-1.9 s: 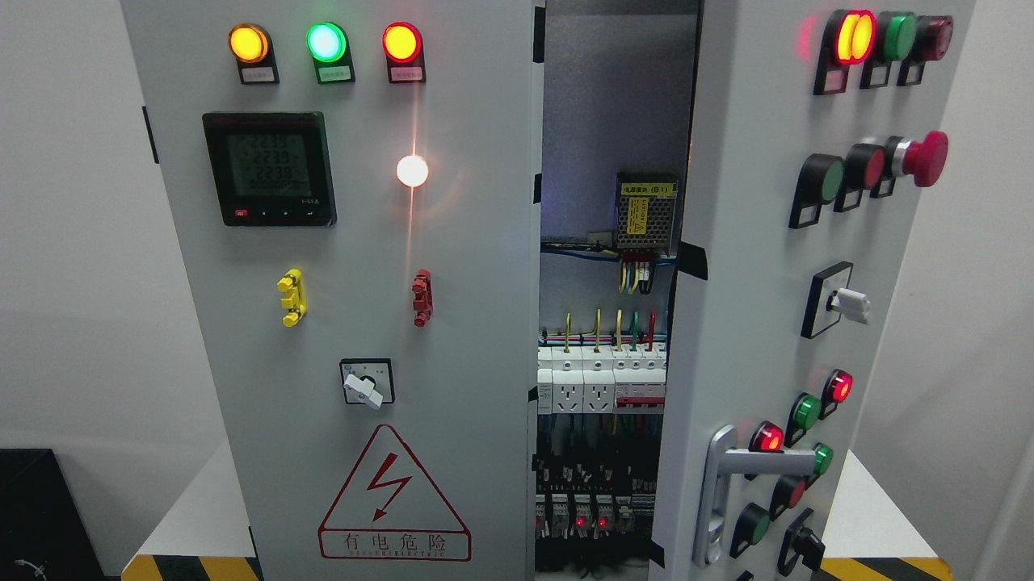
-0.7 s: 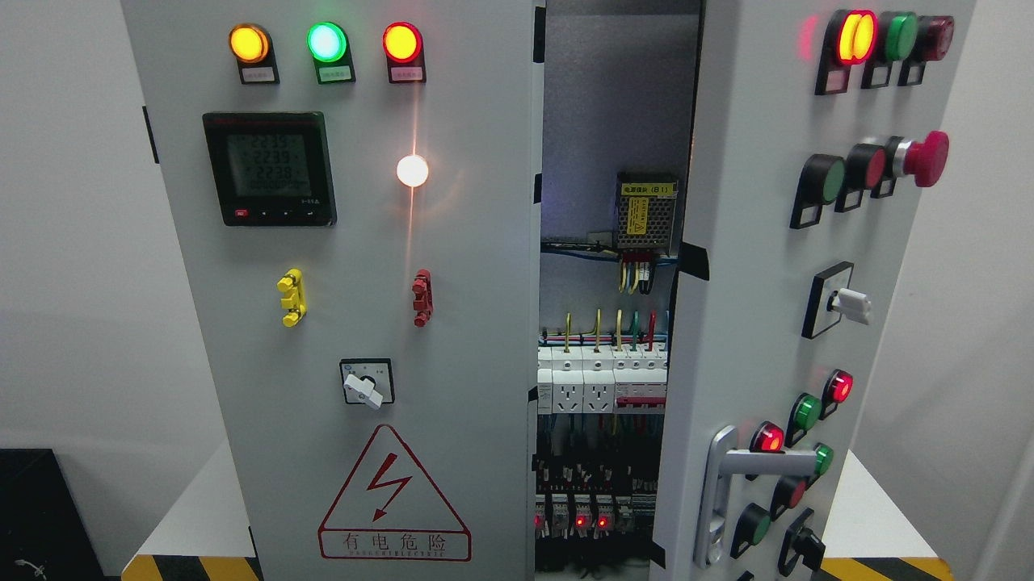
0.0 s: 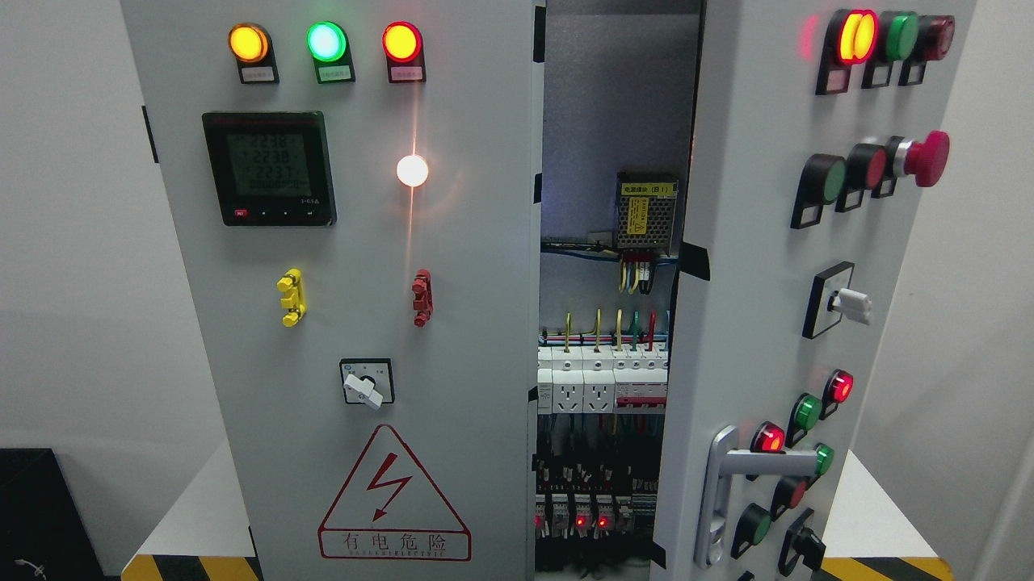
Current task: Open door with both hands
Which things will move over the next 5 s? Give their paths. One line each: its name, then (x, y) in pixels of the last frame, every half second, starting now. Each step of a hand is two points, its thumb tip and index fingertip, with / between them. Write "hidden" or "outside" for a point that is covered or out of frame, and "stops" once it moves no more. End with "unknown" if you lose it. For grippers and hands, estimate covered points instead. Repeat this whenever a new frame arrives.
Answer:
grey cabinet door with handle and push buttons: (805, 294) (805, 294) (805, 294) (805, 294) (805, 294) (805, 294) (805, 294) (833, 297) (884, 302) (935, 308) (959, 310)
left five-fingered robot hand: outside (304, 579)/(406, 536) (334, 476)/(454, 443) (356, 379)/(502, 358) (411, 265)/(574, 273) (493, 182)/(653, 220) (579, 149)/(721, 205) (641, 171)/(775, 240) (717, 184)/(869, 262) (794, 198)/(964, 283) (879, 208)/(1024, 299)

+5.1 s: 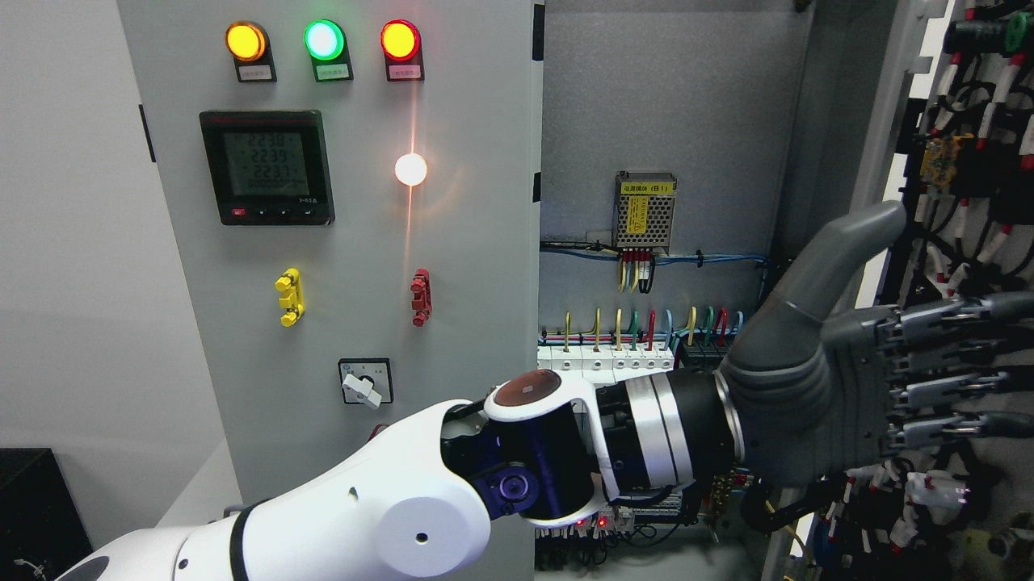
left five-fingered robot hand: (898, 210)/(1032, 302) (995, 216)/(1032, 323) (1032, 245)/(1032, 348) (1032, 277)/(1032, 365) (1032, 294)/(1032, 371) (1031, 281)/(1032, 360) (1026, 238)/(1032, 333) (855, 266)/(933, 347) (638, 391)/(750, 447) (501, 521)/(591, 562) outside

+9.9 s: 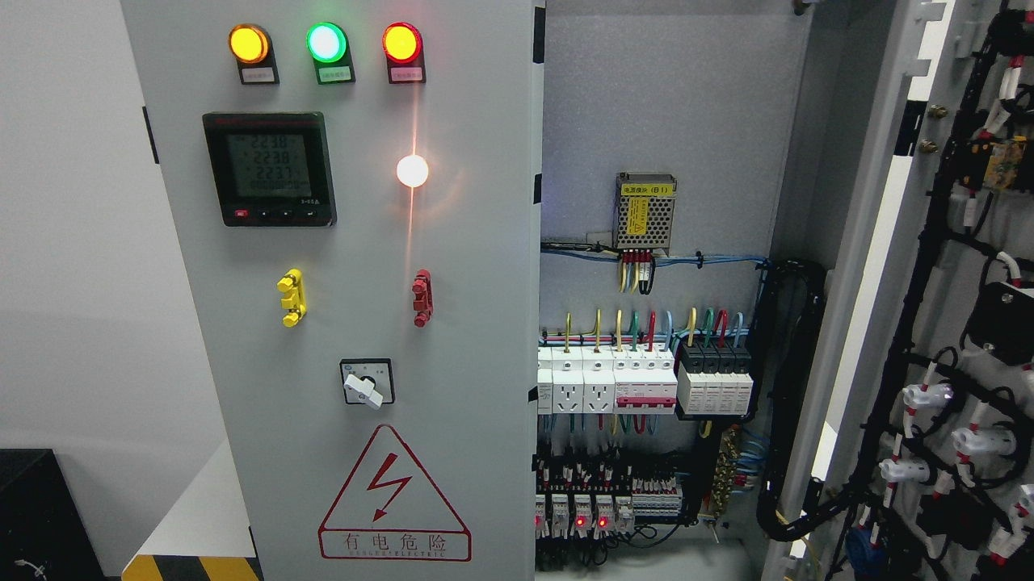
right five-fingered robot hand: outside outside outside (662, 579)/(635, 512) (657, 541)/(628, 467) (647, 460)/(621, 390) (634, 391)/(612, 334) (621, 343)/(595, 304) (614, 321)/(587, 289) (611, 319)/(577, 292) (613, 311)/(574, 288)

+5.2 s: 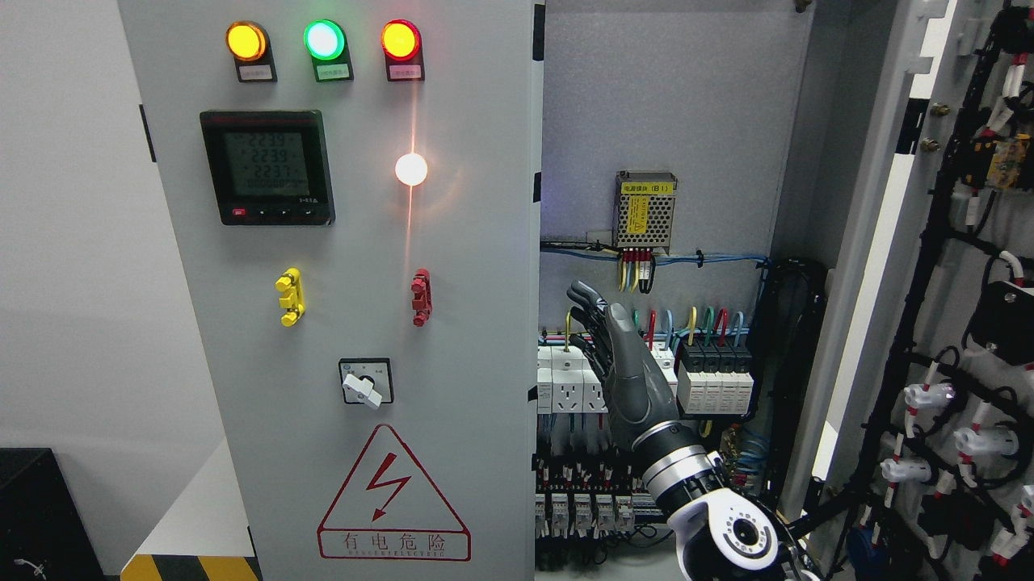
right five-fingered robot hand: (616, 307)/(574, 284) (611, 305)/(567, 284) (606, 304)/(561, 284) (602, 300)/(554, 281) (598, 294)/(546, 277) (592, 288)/(536, 273) (587, 284)/(527, 273) (593, 279)/(523, 268) (602, 282)/(519, 270) (600, 285)/(515, 273) (597, 288)/(513, 278)

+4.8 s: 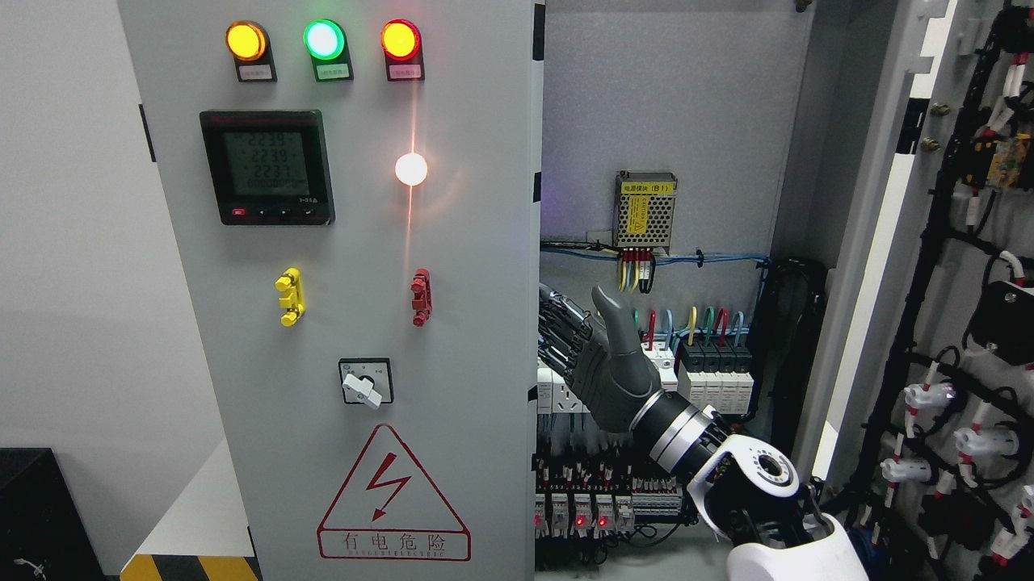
grey cabinet door with meter and warning sign: (360, 284) (359, 284) (357, 284) (351, 287) (331, 290) (316, 292) (313, 292) (313, 292) (312, 292) (310, 292) (293, 294)
right five-fingered robot hand: (596, 289)/(514, 278) (599, 287)/(512, 279) (602, 281)/(511, 275) (594, 286)/(507, 283) (593, 291)/(498, 286) (584, 316)/(476, 310) (569, 352)/(456, 342) (550, 399)/(442, 388) (529, 437)/(432, 429) (508, 471)/(423, 467) (487, 492)/(404, 492)

